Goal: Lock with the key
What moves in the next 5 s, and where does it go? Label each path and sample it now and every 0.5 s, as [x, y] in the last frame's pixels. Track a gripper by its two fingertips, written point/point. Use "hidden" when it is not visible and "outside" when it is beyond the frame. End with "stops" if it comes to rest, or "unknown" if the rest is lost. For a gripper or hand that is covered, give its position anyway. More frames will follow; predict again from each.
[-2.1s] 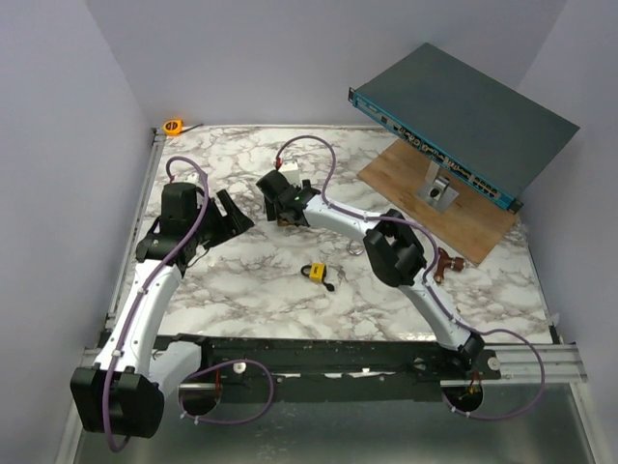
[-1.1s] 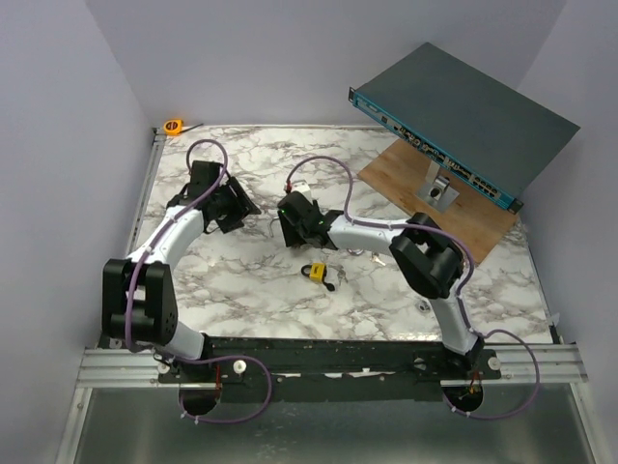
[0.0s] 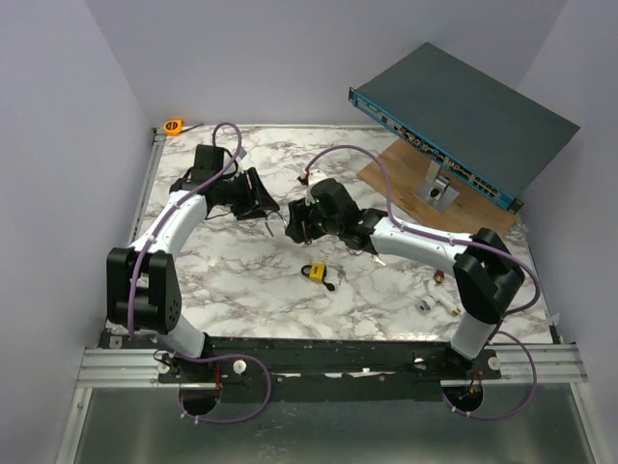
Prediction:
large brass padlock: [290, 227] [291, 214] [303, 206] [308, 208] [308, 208] [299, 221] [294, 201] [299, 195] [303, 191] [304, 187] [310, 193]
robot's left gripper: [267, 214]/[279, 208] [267, 188]/[278, 190] [276, 180]/[283, 191] [283, 190]/[285, 200] [289, 199]/[289, 200] [293, 205]/[293, 206] [284, 183]/[285, 184] [287, 175]/[288, 177] [289, 166]/[289, 167] [290, 160]/[290, 161] [294, 162]/[295, 163]
robot's right gripper: [288, 231]/[306, 223] [290, 220]/[307, 210] [303, 215]/[317, 201] [308, 216]/[321, 200] [308, 216]/[320, 200] [315, 215]/[332, 187] [308, 215]/[314, 180] [301, 209]/[298, 186] [303, 208]/[298, 192] [303, 212]/[296, 193] [300, 202]/[298, 196]

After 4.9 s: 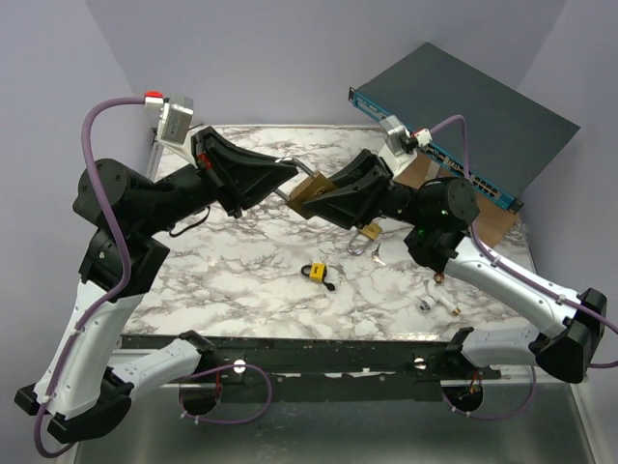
large brass padlock: [308, 190] [320, 211] [327, 237] [332, 250] [334, 254] [334, 257] [334, 259] [334, 254] [336, 255] [340, 262] [342, 266]
robot's left gripper: [294, 162]/[295, 163] [294, 179]/[297, 184] [307, 228]/[308, 232] [300, 251]/[300, 257] [302, 251]/[303, 256] [303, 261]/[303, 261] [306, 260]/[306, 261] [309, 253]/[309, 254] [313, 256]/[313, 257] [317, 266]/[317, 267] [320, 270]/[320, 271]
robot's right gripper: [301, 203]/[298, 195] [313, 217]/[313, 210] [326, 249]/[326, 243] [335, 259]/[334, 253] [335, 265]/[334, 259] [335, 269]/[334, 263] [335, 269]/[334, 263] [333, 263]/[331, 258] [333, 264]/[332, 258] [336, 270]/[335, 265] [338, 274]/[336, 268]

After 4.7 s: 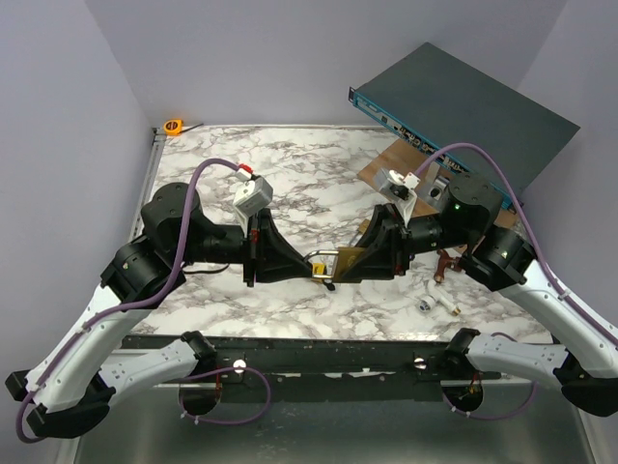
large brass padlock: [341, 265] [343, 266] [345, 267] [347, 269] [340, 260] [330, 257] [321, 256] [306, 243] [297, 230] [304, 228] [303, 227]
small silver key: hidden hidden hidden hidden hidden [340, 283] [332, 279] [318, 264] [314, 249] [320, 246] [320, 246]
robot's left gripper: [318, 270]/[318, 270] [321, 270]/[322, 271] [323, 271]/[323, 272] [329, 273]/[329, 274] [324, 253]/[324, 254] [337, 234]/[338, 236] [321, 237]/[322, 238] [298, 220]/[299, 221] [290, 207]/[291, 208] stops
robot's right gripper: [337, 273]/[335, 267] [339, 274]/[337, 268] [339, 276]/[337, 270] [340, 279]/[338, 274] [334, 267]/[333, 261] [326, 266]/[326, 261] [322, 256]/[320, 239] [335, 254]/[330, 216] [330, 257]/[321, 226] [318, 255]/[311, 233] [318, 251]/[314, 237]

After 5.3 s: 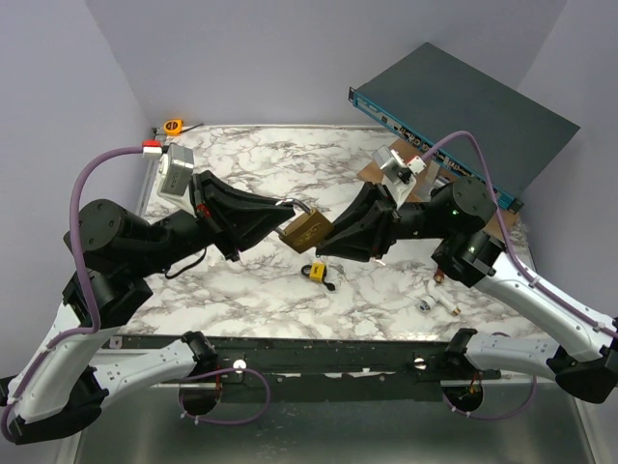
large brass padlock: [303, 227] [303, 229] [293, 225] [269, 199] [272, 211] [284, 218] [287, 225] [284, 228] stops
small silver key: [320, 246] [317, 248] [314, 245] [309, 230] hidden hidden hidden hidden hidden hidden [297, 219]
robot's left gripper: [293, 204]/[293, 206] [293, 205]/[294, 206] [283, 204]/[283, 206] [262, 184]/[263, 186] [260, 174]/[261, 174] [276, 200]/[277, 199] [282, 211]/[283, 210] [272, 214]/[280, 207] [258, 212]/[274, 202] [250, 193]/[270, 181] [250, 184]/[273, 176]
robot's right gripper: [316, 248]/[313, 240] [314, 244]/[314, 243] [315, 246]/[314, 246] [313, 240]/[313, 239] [300, 220]/[300, 220] [301, 213]/[301, 213] [300, 216]/[301, 216] [301, 222]/[301, 222] [298, 218]/[299, 218] [290, 222]/[309, 218] [284, 198]/[310, 194]

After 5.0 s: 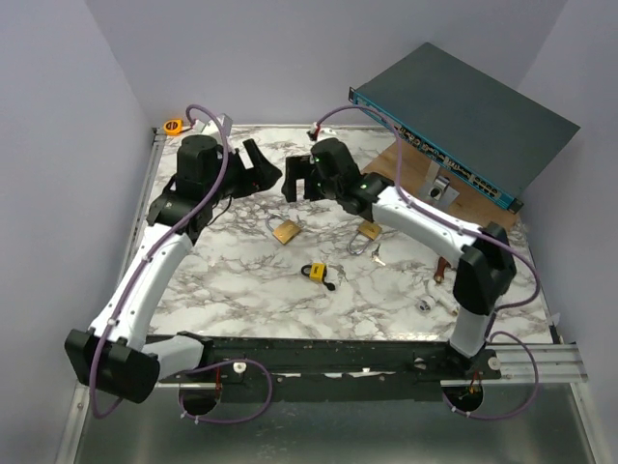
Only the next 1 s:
robot's left gripper: [253, 179]/[280, 173] [239, 170]/[277, 176] [237, 180]/[275, 184]
robot's right gripper: [283, 190]/[315, 186] [312, 179]/[344, 174] [323, 179]/[355, 174]

